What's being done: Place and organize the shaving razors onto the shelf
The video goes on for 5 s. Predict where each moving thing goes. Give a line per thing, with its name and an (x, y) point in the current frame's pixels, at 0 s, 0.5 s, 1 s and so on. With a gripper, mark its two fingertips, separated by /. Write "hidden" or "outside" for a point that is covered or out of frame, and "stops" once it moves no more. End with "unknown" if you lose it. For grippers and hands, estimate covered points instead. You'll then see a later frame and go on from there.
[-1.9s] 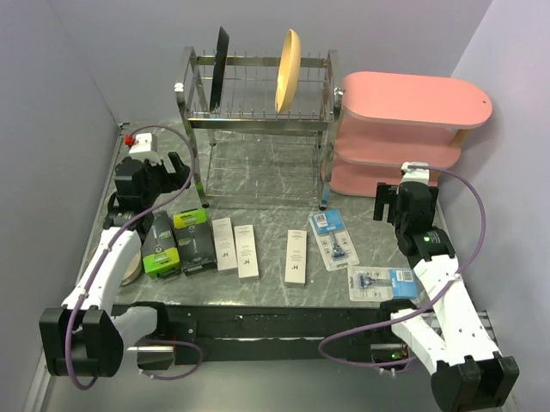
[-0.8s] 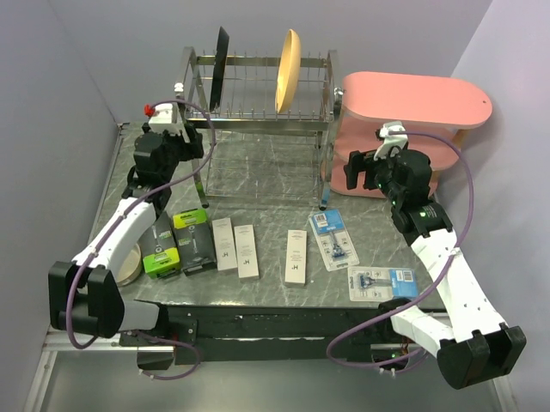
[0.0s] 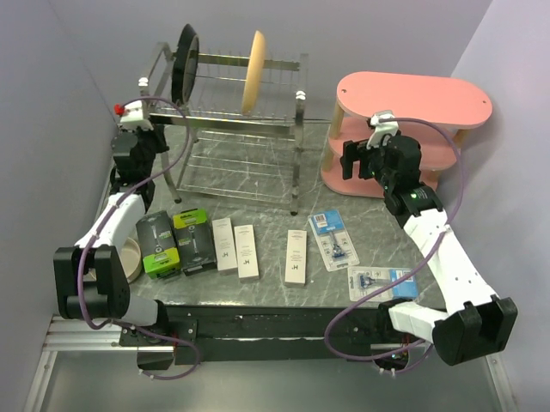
metal dish rack: (227, 125) (183, 123) (155, 119) (153, 118) stops
black plate: (185, 65) (134, 68) (100, 64) (98, 64) stops
yellow plate: (253, 73) (205, 70) (170, 63) (168, 62) stops
pink three-tier shelf: (404, 133) (404, 133) (404, 133) (404, 133) (404, 133) (404, 133) (404, 133) (404, 133) (402, 133) (377, 130) (341, 125)
robot's left gripper: (157, 125)/(159, 124) (111, 130)/(114, 129) (81, 129)/(84, 127) (67, 137)/(89, 129) (96, 140)/(129, 133) (252, 126)/(278, 141) (307, 125)/(330, 136) (332, 118)/(355, 129) (335, 115)/(345, 119) (311, 115)/(320, 119) (268, 99)/(277, 102)
robot's right gripper: (342, 158)/(372, 151) (328, 156)/(357, 147) (325, 157)/(354, 148) (327, 157)/(356, 148) (347, 149)/(378, 145) (379, 125)/(413, 128) (390, 133)/(424, 139) (392, 140)/(426, 148) (394, 141)/(427, 150) (392, 147)/(424, 155) (388, 149)/(419, 157)

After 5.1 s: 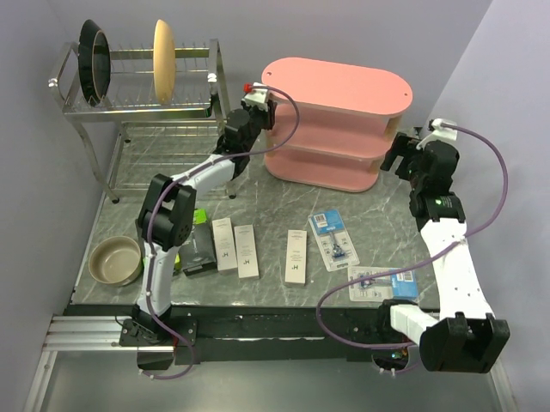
white razor box: (296, 257) (296, 257) (296, 257) (296, 257) (296, 257) (296, 257) (296, 257) (300, 255) (336, 237) (341, 236) (341, 236)
blue razor blister pack: (333, 240) (333, 240) (333, 240) (333, 240) (333, 240) (333, 240) (333, 240) (334, 240) (361, 233) (365, 233) (365, 233)
robot's left gripper: (266, 100)/(275, 102) (261, 105)/(270, 107) (263, 105)/(272, 107) (243, 116)/(272, 126) (213, 156)/(245, 162) (211, 210)/(238, 211) (204, 200)/(232, 201) (200, 199)/(228, 199) (202, 200)/(229, 200) (182, 218)/(210, 209) (171, 236)/(196, 221)
robot's right gripper: (390, 153)/(421, 161) (383, 154)/(404, 160) (382, 151)/(401, 158) (380, 150)/(406, 160) (347, 173)/(375, 175) (292, 227)/(315, 218) (287, 255)/(313, 253) (295, 251)/(318, 252) (332, 235)/(354, 238) (299, 212)/(324, 209) (234, 224)/(260, 219)

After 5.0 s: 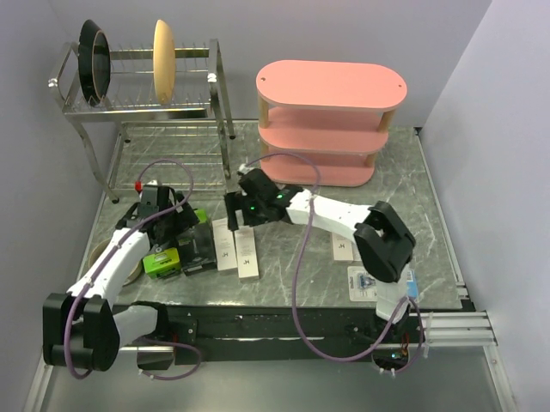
white razor box: (246, 251) (246, 251) (246, 251) (246, 252) (253, 255) (294, 262) (321, 266) stops
white razor box: (224, 245) (224, 245) (224, 245) (224, 245) (231, 245) (275, 246) (303, 246) (306, 244) (313, 245) stops
black and green razor box: (195, 242) (195, 242) (195, 242) (195, 242) (196, 242) (200, 243) (213, 241) (241, 237) (285, 239) stops
robot's left gripper: (171, 236)/(196, 221) (169, 235)/(193, 219) (169, 233)/(192, 216) (170, 233)/(193, 216) (172, 232)/(194, 215) (177, 232)/(200, 215) (188, 239)/(211, 225) (225, 233)/(249, 230) (267, 222)/(292, 232) (268, 234)/(270, 234) (270, 261)/(270, 261)
robot's right gripper: (229, 227)/(255, 220) (209, 235)/(235, 225) (214, 231)/(240, 224) (218, 231)/(243, 223) (219, 239)/(243, 229) (263, 237)/(287, 227) (297, 230)/(322, 220) (288, 210)/(315, 199) (310, 214)/(336, 203) (294, 218)/(308, 197) (295, 222)/(306, 205)

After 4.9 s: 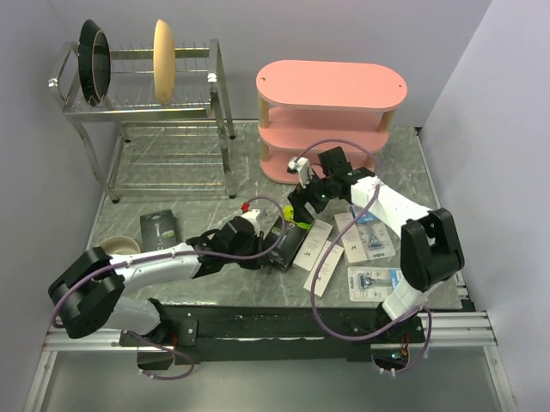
white razor box: (351, 238) (351, 238) (351, 238) (351, 238) (351, 238) (360, 236) (368, 235) stops
white razor box: (313, 245) (313, 245) (313, 245) (313, 245) (314, 245) (324, 241) (331, 238) stops
blue razor blister pack: (371, 231) (371, 231) (371, 231) (371, 231) (371, 231) (380, 229) (387, 230) stops
black and green razor box: (286, 239) (280, 234) (267, 234) (268, 237) (270, 237) (271, 237) (271, 228) (271, 226) (269, 225) (266, 221) (266, 216)
robot's left gripper: (270, 262)/(270, 262) (252, 249)/(252, 249) (238, 216)/(240, 215) (231, 219)/(251, 212) (246, 239)/(259, 230) (245, 246)/(260, 234) (246, 229)/(262, 219) (242, 230)/(258, 218) (242, 231)/(258, 219) (242, 231)/(259, 218) (250, 241)/(262, 220)
robot's right gripper: (295, 220)/(307, 202) (292, 233)/(303, 218) (272, 263)/(284, 248) (289, 244)/(304, 240) (290, 233)/(304, 239) (313, 224)/(330, 233) (316, 228)/(330, 231) (298, 249)/(306, 254) (292, 245)/(297, 249) (286, 239)/(286, 239) (287, 228)/(287, 228)

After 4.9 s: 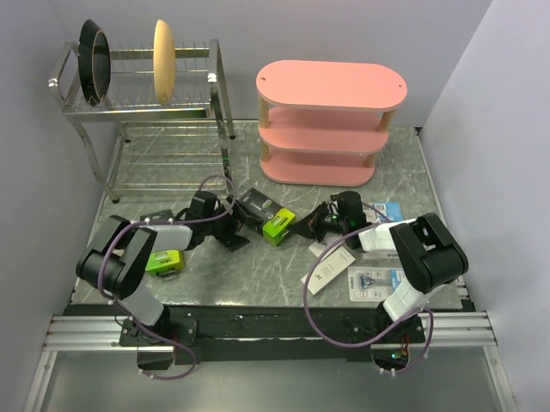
black and green razor box: (266, 215) (266, 217) (264, 216) (295, 196) (297, 195) (295, 197) (294, 197) (294, 196) (291, 188) stops
robot's left gripper: (249, 241)/(262, 220) (264, 237)/(270, 226) (255, 233)/(263, 229) (287, 211)/(293, 208) (287, 214)/(294, 210) (280, 212)/(296, 205) (258, 227)/(277, 220) (254, 230)/(270, 223) (245, 230)/(263, 223) (241, 229)/(258, 221) (236, 225)/(254, 216)
robot's right gripper: (288, 227)/(288, 227) (285, 234)/(285, 234) (295, 207)/(303, 216) (325, 206)/(335, 213) (330, 209)/(340, 216) (314, 212)/(321, 210) (307, 232)/(307, 232) (305, 229)/(305, 229) (299, 209)/(299, 209) (290, 195)/(290, 195) (292, 216)/(292, 216)

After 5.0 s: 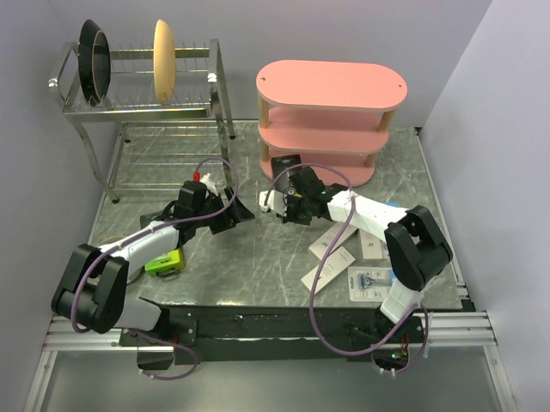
black and green razor box: (290, 185) (290, 184) (290, 184) (288, 171) (288, 158) stops
black and green razor box: (162, 243) (162, 243) (162, 243) (162, 243) (162, 243) (162, 243) (162, 243) (162, 243) (197, 240) (244, 235) (264, 233)
robot's left gripper: (236, 224)/(253, 216) (232, 223)/(250, 214) (233, 223)/(251, 214) (233, 223)/(251, 213) (233, 222)/(251, 213) (226, 213)/(248, 204) (147, 211)/(172, 194) (132, 232)/(153, 214) (173, 229)/(189, 216) (234, 224)/(243, 216) (239, 221)/(255, 209)
robot's right gripper: (292, 218)/(292, 218) (295, 224)/(295, 224) (292, 213)/(292, 213) (285, 197)/(285, 197) (288, 181)/(288, 181) (288, 191)/(292, 176) (243, 210)/(256, 188) (239, 222)/(253, 203) (242, 223)/(256, 204) (278, 239)/(299, 229) (294, 233)/(315, 237)

